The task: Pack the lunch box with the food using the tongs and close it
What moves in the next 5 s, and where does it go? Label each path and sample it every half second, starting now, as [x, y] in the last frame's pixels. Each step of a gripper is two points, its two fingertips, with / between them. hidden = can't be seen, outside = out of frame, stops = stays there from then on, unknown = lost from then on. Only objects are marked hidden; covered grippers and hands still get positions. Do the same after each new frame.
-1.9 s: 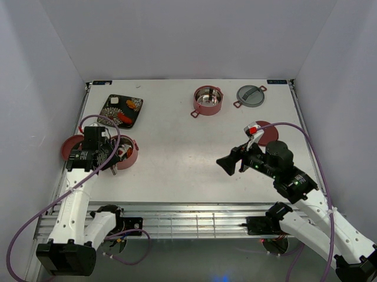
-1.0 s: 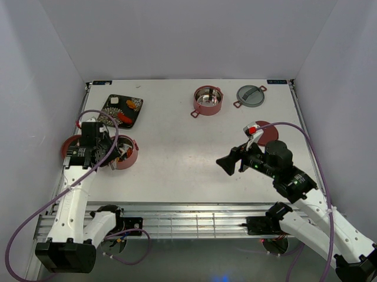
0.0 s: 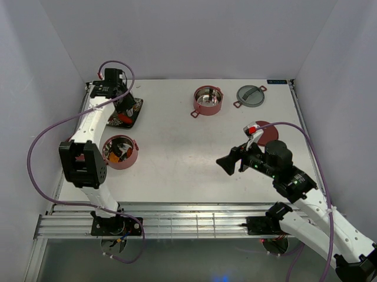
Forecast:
metal tongs: [127, 99] [125, 101] [123, 103] [123, 109] [124, 117] [125, 119] [126, 112] [127, 108] [170, 94] [193, 100] [197, 101]
red sausage: [124, 118] [124, 118] [124, 118] hidden hidden hidden [131, 112] [134, 109] [178, 87] [202, 95] [206, 97]
robot's left gripper: [126, 109]/[133, 105] [128, 111]/[135, 107] [119, 110]/[128, 105] [117, 127]/[127, 121] [121, 128]/[130, 124] [125, 127]/[130, 124] [125, 122]/[131, 120] [125, 118]/[131, 115] [166, 97]/[172, 97] [189, 104]/[194, 105] [194, 104]/[199, 105]

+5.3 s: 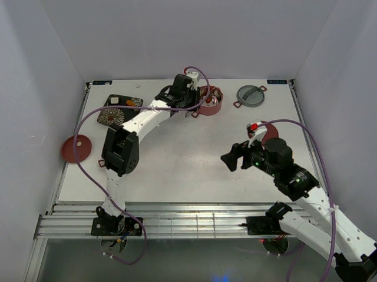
metal tongs: [200, 102] [201, 104] [199, 100] [164, 95] [139, 99] [138, 105] [137, 108] [135, 110] [133, 110] [132, 109] [140, 105]
robot's left gripper: [195, 106]/[200, 107] [194, 109]/[202, 111] [193, 106]/[202, 108] [165, 89]/[174, 89] [128, 116]/[136, 113] [129, 114]/[137, 111] [130, 120]/[138, 116] [131, 119]/[137, 116] [130, 122]/[136, 119] [131, 121]/[136, 118] [129, 115]/[134, 112]

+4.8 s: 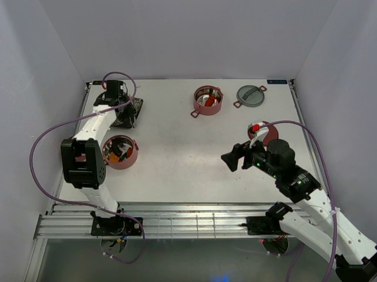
metal tongs: [130, 108] [162, 100] [194, 96] [201, 103] [202, 104] [201, 104] [195, 93] [148, 89] [115, 96] [114, 101] [116, 104]
orange food piece: hidden hidden [201, 82] [209, 93] [209, 95] [207, 98] stops
robot's left gripper: [129, 116]/[134, 114] [138, 112]/[144, 109] [191, 100]/[196, 100] [195, 108]/[201, 108] [195, 110]/[201, 110] [194, 111]/[201, 111] [191, 102]/[199, 102] [145, 88]/[155, 86] [111, 111]/[120, 107] [110, 114]/[120, 110] [112, 118]/[121, 114]

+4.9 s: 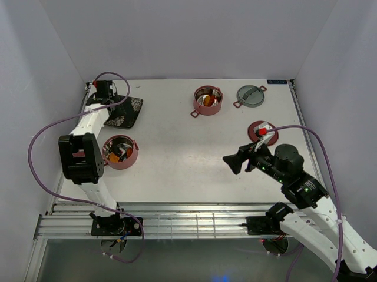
metal tongs: [115, 103] [116, 108] [117, 110] [116, 106] [121, 101] [144, 101] [183, 100] [200, 100] stops
robot's left gripper: [112, 118]/[121, 114] [112, 117]/[120, 114] [115, 118]/[122, 116] [115, 117]/[121, 115] [117, 116]/[123, 113] [145, 103]/[152, 101] [186, 95]/[193, 94] [192, 105]/[199, 106] [191, 104]/[197, 105] [191, 106]/[199, 108] [191, 106]/[200, 108]

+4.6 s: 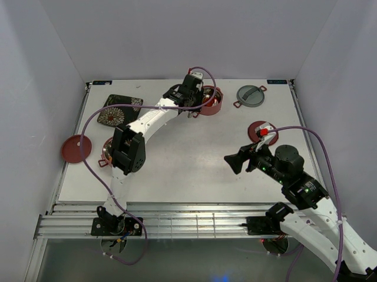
metal tongs: [202, 102] [201, 99] [201, 97] [204, 110] [206, 125] [219, 138] [226, 140] [230, 140] [231, 141] [232, 143] [233, 145]
robot's left gripper: [191, 106]/[199, 108] [191, 106]/[200, 108] [194, 100]/[202, 102] [175, 107]/[184, 107] [199, 129]/[207, 128] [215, 145]/[222, 144] [222, 143]/[230, 142] [222, 146]/[233, 144] [224, 151]/[235, 149] [224, 152]/[238, 150] [214, 133]/[231, 132]
robot's right gripper: [224, 156]/[239, 148] [224, 156]/[239, 148] [224, 156]/[239, 148] [225, 156]/[240, 148] [229, 154]/[245, 147] [243, 147]/[260, 142] [249, 148]/[267, 144] [249, 149]/[267, 144] [249, 149]/[267, 144] [250, 149]/[268, 145] [241, 145]/[258, 139]

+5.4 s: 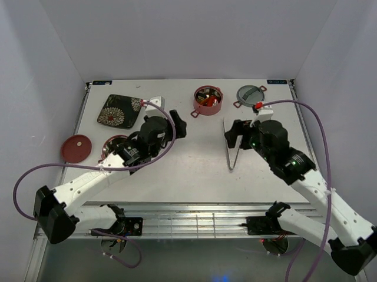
robot's left gripper: [170, 125]/[186, 123] [166, 146]/[181, 147] [160, 150]/[175, 151] [160, 149]/[175, 150] [160, 148]/[175, 150] [138, 117]/[153, 111] [84, 128]/[91, 121] [87, 140]/[95, 134] [86, 145]/[92, 140] [88, 145]/[89, 144] [88, 143]/[89, 143]
robot's right gripper: [226, 133]/[245, 131] [265, 119]/[282, 126] [272, 126]/[287, 135] [278, 140]/[284, 144] [273, 128]/[283, 135] [232, 125]/[244, 127] [224, 136]/[234, 135] stops

